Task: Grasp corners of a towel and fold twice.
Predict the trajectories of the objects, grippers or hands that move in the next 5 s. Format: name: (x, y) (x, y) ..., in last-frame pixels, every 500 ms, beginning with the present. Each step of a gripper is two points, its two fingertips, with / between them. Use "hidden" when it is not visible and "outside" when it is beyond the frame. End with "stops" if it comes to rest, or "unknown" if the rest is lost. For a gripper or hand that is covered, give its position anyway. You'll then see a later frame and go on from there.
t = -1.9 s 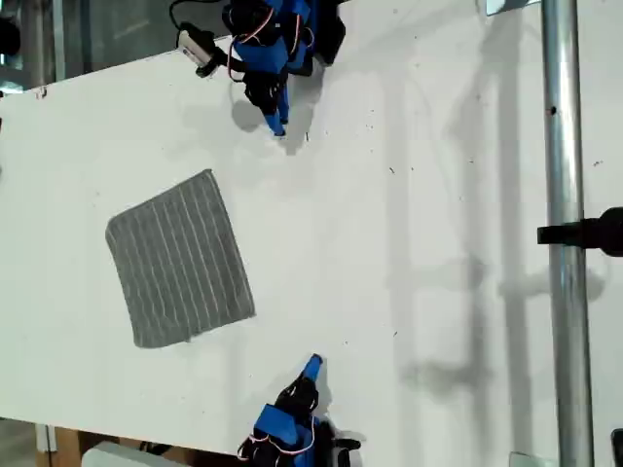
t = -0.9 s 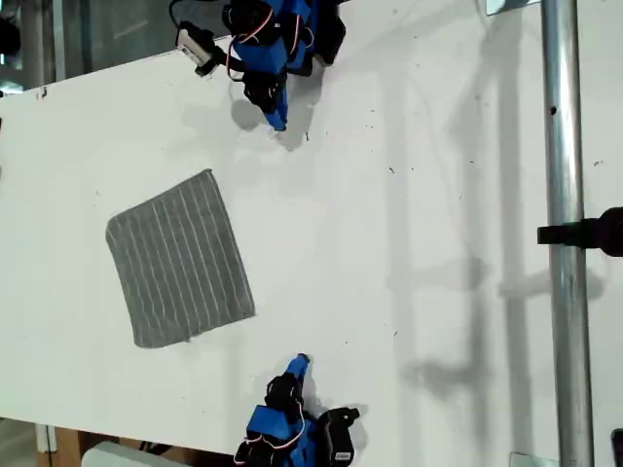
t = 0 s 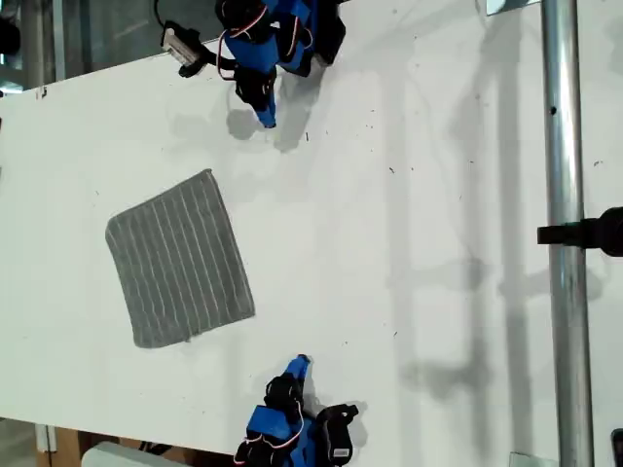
grey striped towel: (179, 261) (179, 261) (179, 260) (179, 259) (179, 259) (179, 259) (179, 259) (179, 259) (182, 259) (192, 260) (246, 255)
robot's left gripper: (305, 359)/(304, 358) (306, 359)/(306, 358) (309, 359)/(308, 357) (309, 360)/(309, 357) (276, 360)/(275, 356) (230, 333)/(231, 321) (213, 314)/(223, 290) (223, 301)/(231, 280) (239, 300)/(241, 295) (246, 298)/(246, 297) (292, 307)/(293, 305)
robot's right gripper: (269, 125)/(269, 125) (215, 151)/(215, 150) (191, 181)/(185, 156) (198, 174)/(191, 152) (197, 176)/(197, 175) (197, 176)/(197, 176) (197, 177)/(197, 176) (197, 177)/(197, 177) (197, 177)/(197, 177) (212, 174)/(212, 173) (255, 174)/(255, 174)

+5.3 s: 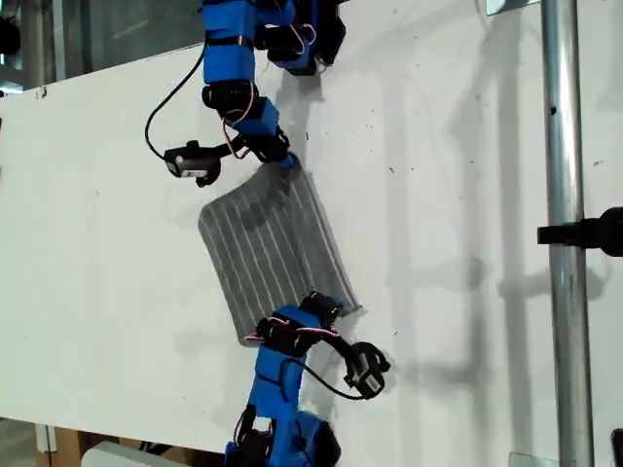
grey striped towel: (274, 253) (271, 259) (245, 267) (238, 271) (245, 272) (248, 271) (248, 269) (250, 270) (255, 248) (264, 191) (268, 205)
robot's left gripper: (332, 312)/(333, 311) (314, 316)/(314, 315) (232, 336)/(232, 335) (243, 346)/(243, 345) (271, 344)/(272, 338) (271, 360)/(273, 335) (284, 374)/(285, 358) (310, 367)/(309, 362) stops
robot's right gripper: (287, 163)/(286, 162) (255, 186)/(255, 185) (189, 225)/(189, 225) (198, 211)/(198, 211) (231, 207)/(230, 207) (231, 199)/(221, 178) (211, 155)/(207, 128) (222, 191)/(218, 164) (235, 198)/(235, 197) (248, 133)/(248, 132) (256, 211)/(256, 208)

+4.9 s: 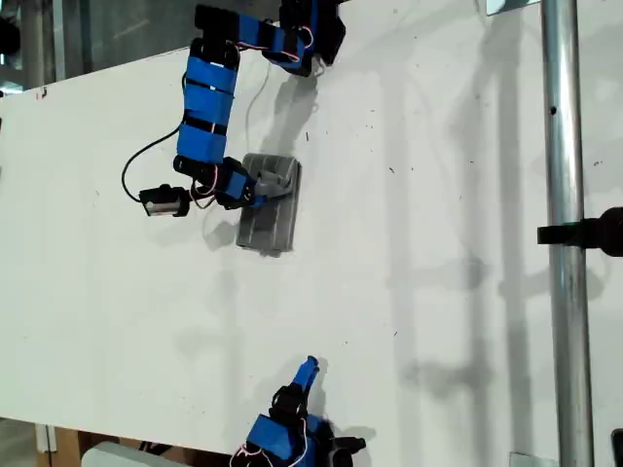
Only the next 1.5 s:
grey striped towel: (269, 202) (266, 211) (264, 219) (264, 220)
robot's right gripper: (257, 200)/(257, 199) (208, 230)/(210, 217) (251, 142)/(251, 142) (286, 124)/(290, 115)

